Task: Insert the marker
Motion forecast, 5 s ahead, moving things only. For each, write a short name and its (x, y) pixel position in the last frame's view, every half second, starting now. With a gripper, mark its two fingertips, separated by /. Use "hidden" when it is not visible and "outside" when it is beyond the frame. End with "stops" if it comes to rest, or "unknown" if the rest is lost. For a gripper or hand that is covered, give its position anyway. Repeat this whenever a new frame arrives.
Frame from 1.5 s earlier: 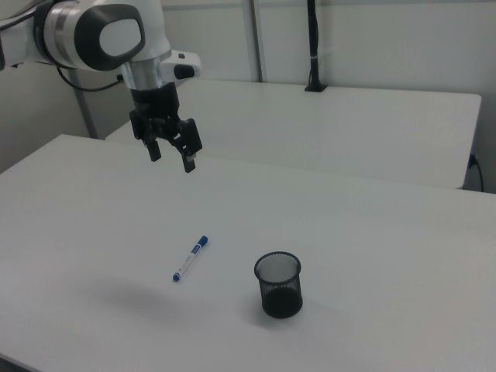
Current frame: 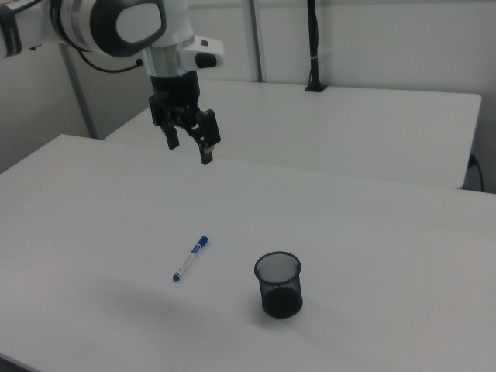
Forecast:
blue and white marker: (191, 258) (191, 258) (191, 258) (191, 258) (191, 258) (191, 258) (190, 258) (187, 258) (198, 243) (220, 217) (242, 191)
gripper: (207, 162)/(177, 148) (211, 165)/(181, 151) (213, 169)/(183, 156) (233, 187)/(204, 173) (224, 219)/(196, 210) (211, 233)/(190, 226) (212, 244)/(194, 240) (202, 244)/(196, 243) (203, 240)/(198, 239) (228, 168)/(222, 166) (259, 156)/(253, 154)

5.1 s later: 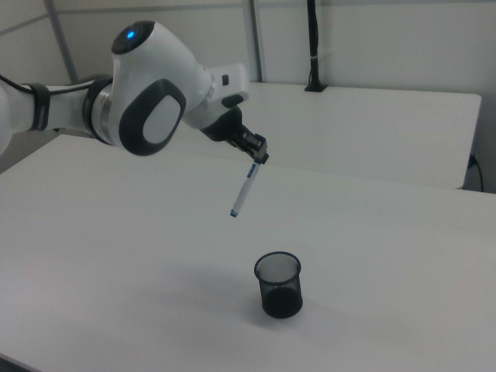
blue and white marker: (247, 184) (273, 208) (281, 219) (288, 230) (291, 240) (288, 249) (286, 258) (285, 264) (284, 270) (284, 276) (284, 277)
gripper: (265, 158)/(259, 156) (291, 181)/(286, 178) (306, 197)/(300, 194) (315, 202)/(309, 199) (307, 215)/(301, 211) (302, 225)/(296, 222) (302, 236)/(296, 232) (305, 231)/(291, 219) (300, 236)/(277, 213) (247, 190)/(227, 172) (198, 167)/(172, 158)

